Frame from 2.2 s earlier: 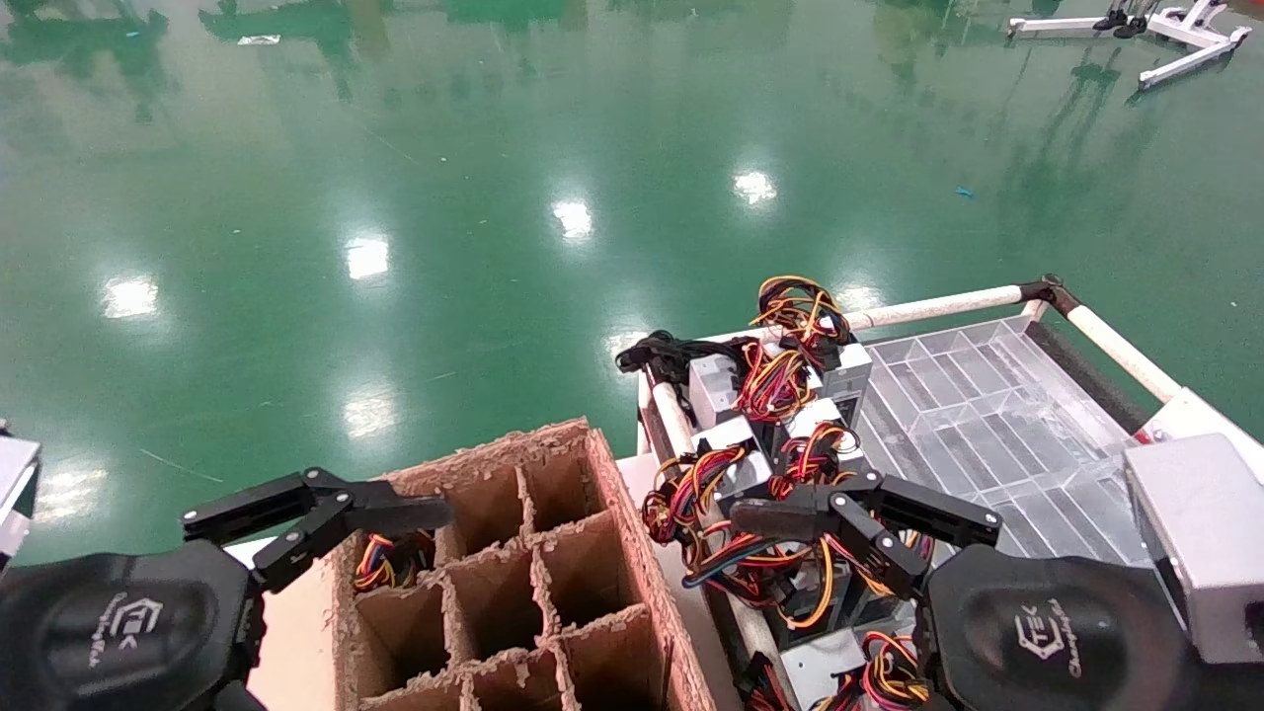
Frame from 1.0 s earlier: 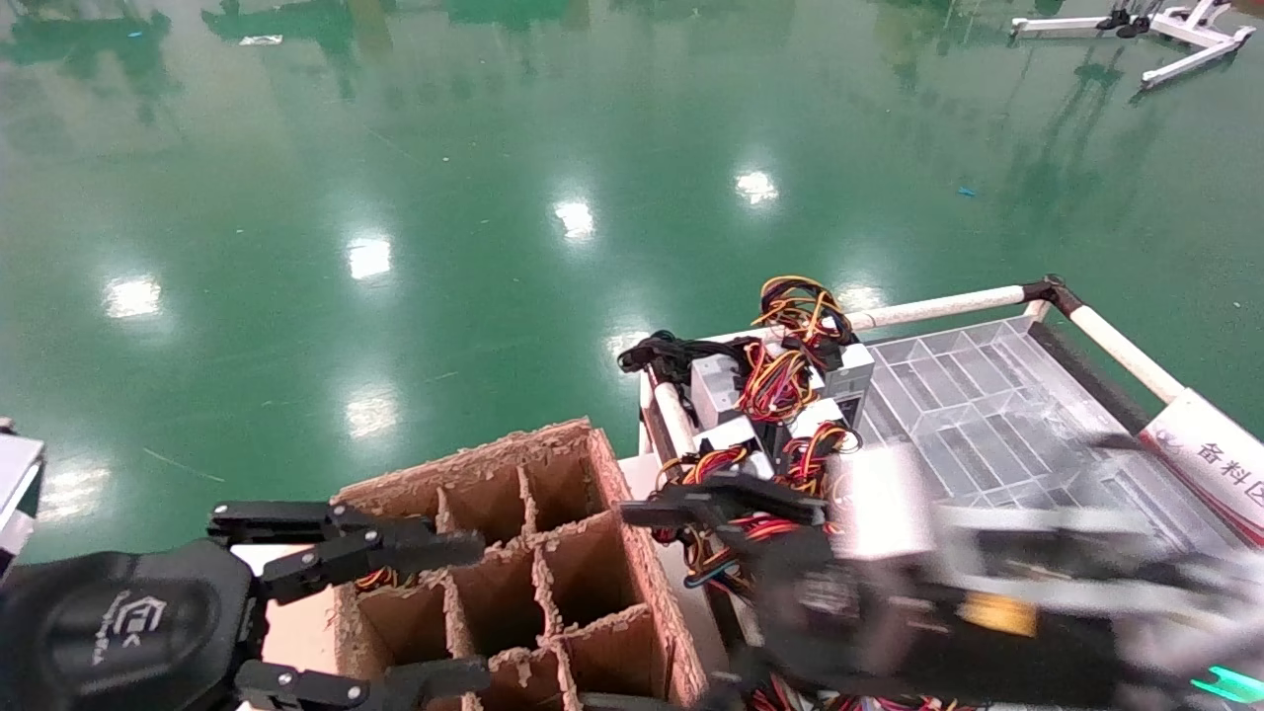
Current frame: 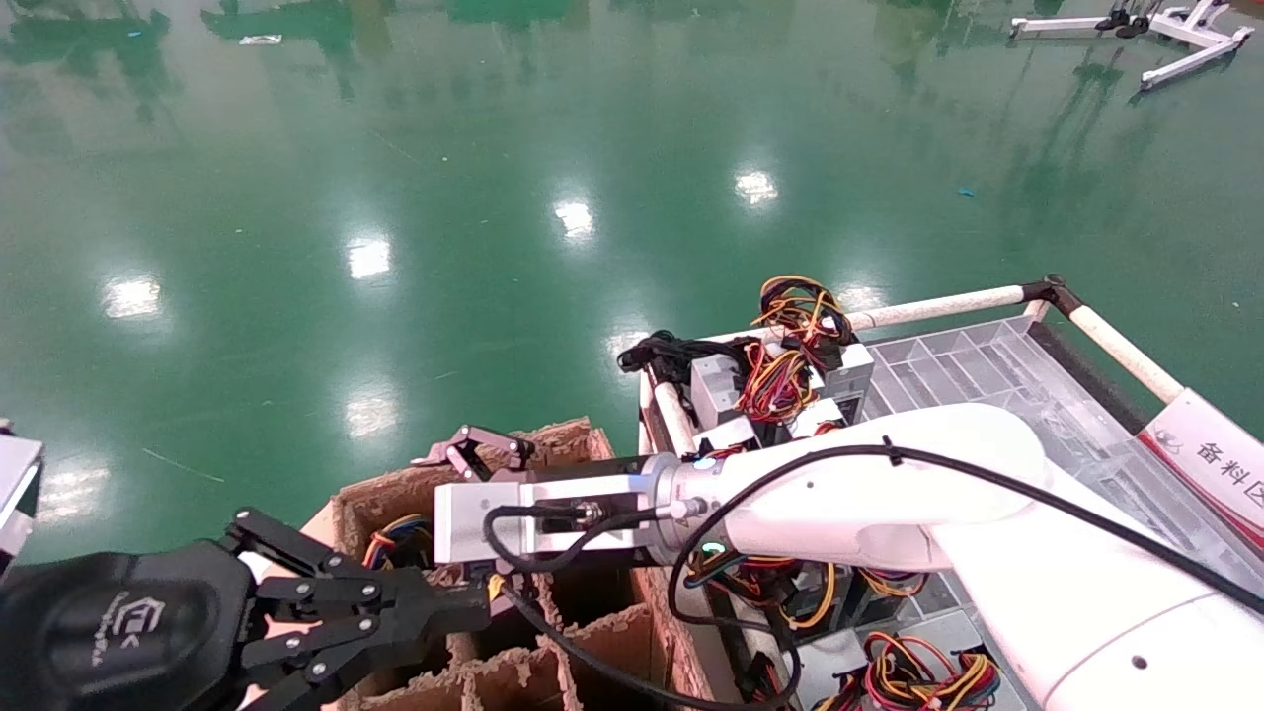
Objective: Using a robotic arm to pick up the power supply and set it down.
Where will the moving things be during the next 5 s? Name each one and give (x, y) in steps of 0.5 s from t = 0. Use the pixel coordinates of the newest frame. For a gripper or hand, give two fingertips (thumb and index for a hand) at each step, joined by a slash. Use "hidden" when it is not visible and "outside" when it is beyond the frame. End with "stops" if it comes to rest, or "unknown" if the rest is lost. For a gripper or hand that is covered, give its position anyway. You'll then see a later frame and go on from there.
grey power supply with colored cables: (403, 573) (402, 573) (401, 573) (400, 572) (404, 546) (530, 439) (736, 288) (826, 258) (840, 309) (854, 361) (866, 387)
hand on the left: outside outside outside outside outside outside outside outside outside (689, 326)/(671, 340) (899, 273)/(882, 286)
robot's left gripper: (488, 608)/(488, 595) (488, 607)/(488, 596) (488, 607)/(488, 596) (487, 622)/(486, 582) (476, 668)/(476, 546) outside/(457, 516) outside/(449, 508) stops
robot's right gripper: (422, 591)/(423, 490) (394, 587)/(394, 500) (387, 574)/(385, 526) (371, 557)/(371, 542) (397, 505)/(398, 499) (446, 372)/(448, 366) (670, 180)/(673, 173) (915, 144)/(918, 138) (922, 239)/(924, 234) (867, 280)/(869, 276) (876, 292)/(878, 289)

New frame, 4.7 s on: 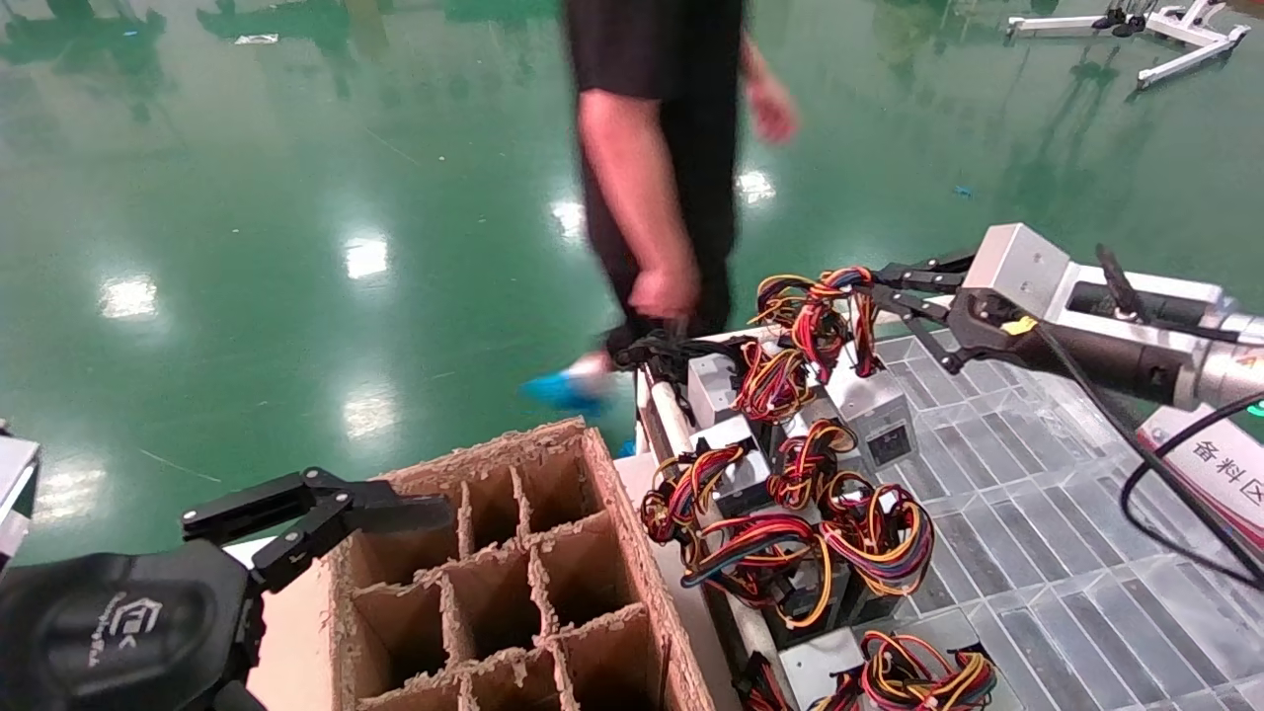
grey power supply with colored cables: (859, 381) (871, 391) (883, 367) (868, 374) (874, 372) (888, 385) (891, 386) (889, 390) (888, 396) (885, 402) (894, 416)
hand on the left: (689, 326)/(671, 340) (1039, 237)/(1023, 251) (1248, 352)/(1234, 371) outside outside outside outside outside outside outside outside
robot's right gripper: (857, 287)/(859, 283) (899, 301)/(903, 298) (921, 277)/(925, 275) (893, 276)/(897, 275) (924, 279)/(927, 279) (951, 308)/(954, 308) (960, 296)/(963, 297) (943, 300)/(946, 301) (950, 322)/(954, 323) (947, 343)/(951, 342) (945, 377)/(949, 374)

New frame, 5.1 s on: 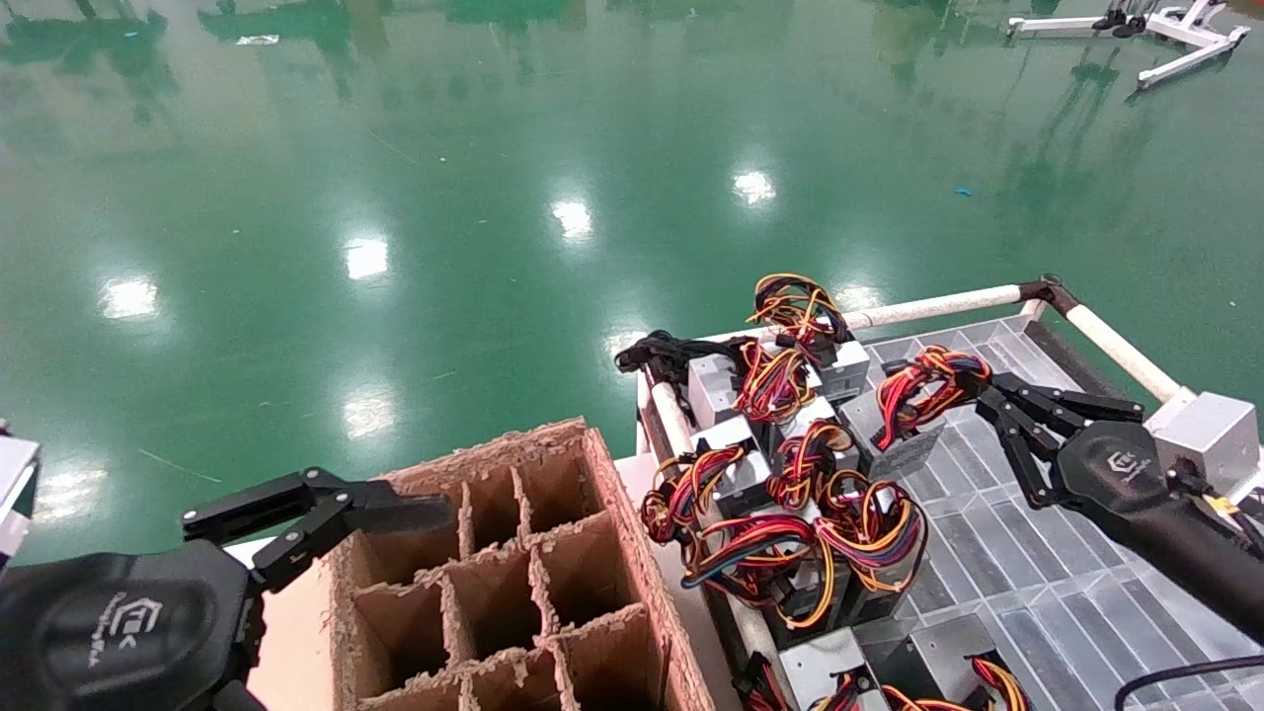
grey power supply with colored cables: (897, 419) (901, 442) (905, 447) (909, 452) (899, 451) (889, 438) (879, 415) (861, 381) (861, 401) (883, 415) (897, 444)
robot's right gripper: (949, 383)/(953, 380) (958, 414)/(961, 410) (968, 437)/(970, 433) (965, 427)/(966, 422) (935, 422)/(935, 418) (888, 396)/(887, 392) (847, 357)/(845, 354) (821, 320)/(818, 318) (830, 375)/(828, 374) (912, 414)/(909, 412) (943, 446)/(940, 444)

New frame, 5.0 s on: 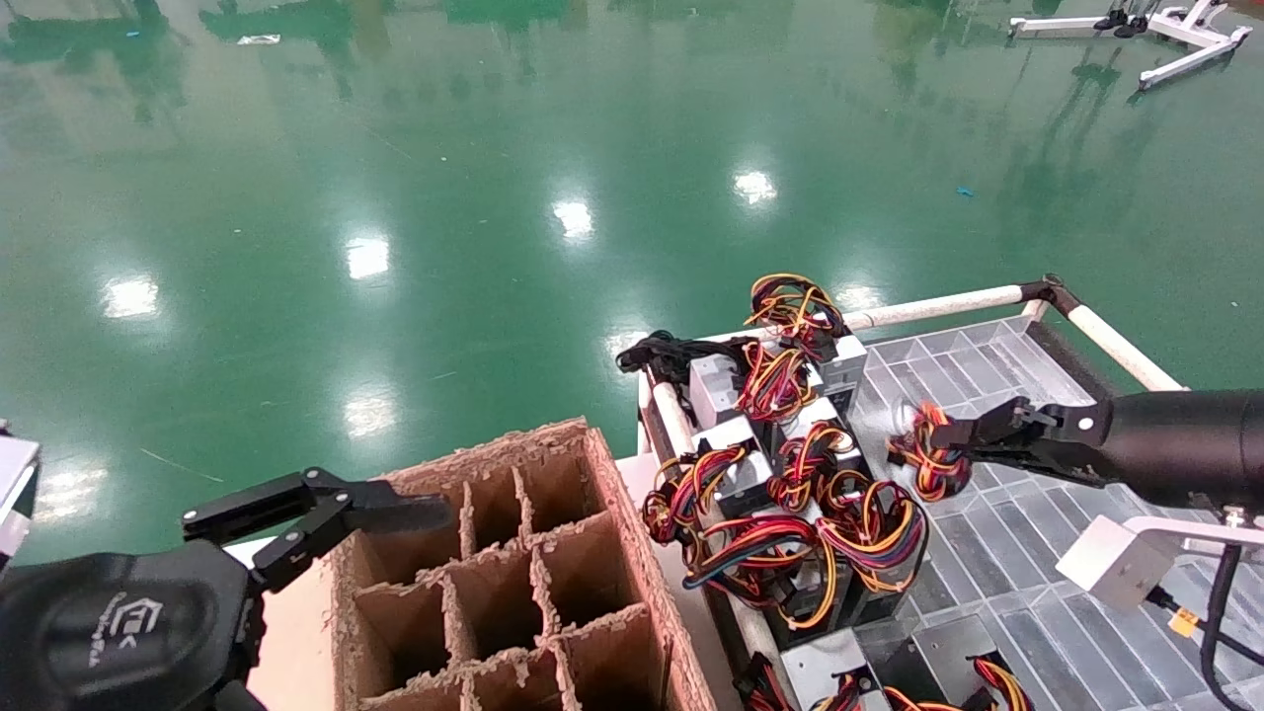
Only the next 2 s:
robot's right gripper: (943, 446)/(940, 444) (941, 462)/(938, 459) (946, 465)/(933, 455) (939, 480)/(908, 448) (857, 532)/(830, 455)

